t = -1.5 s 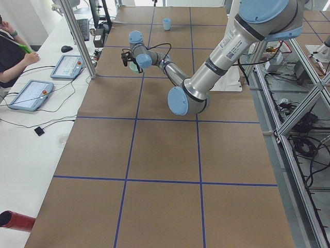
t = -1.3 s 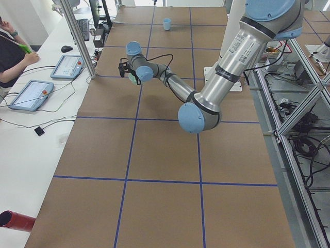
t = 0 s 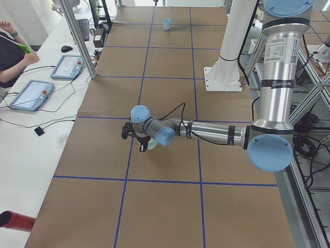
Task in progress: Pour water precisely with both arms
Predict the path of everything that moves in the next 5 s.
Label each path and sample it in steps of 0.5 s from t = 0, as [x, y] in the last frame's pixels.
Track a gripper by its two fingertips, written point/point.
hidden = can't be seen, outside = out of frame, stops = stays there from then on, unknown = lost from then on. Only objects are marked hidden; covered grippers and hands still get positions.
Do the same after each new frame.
light green bowl: [147, 142] [149, 156] [149, 162] stops
robot's left gripper: [146, 146]/[146, 146] [146, 164]/[146, 164] [146, 172]/[147, 169] [137, 173]/[142, 158] [131, 154]/[136, 139] [120, 159]/[128, 142] [127, 177]/[134, 159] [133, 181]/[138, 162] [136, 180]/[139, 161] stops

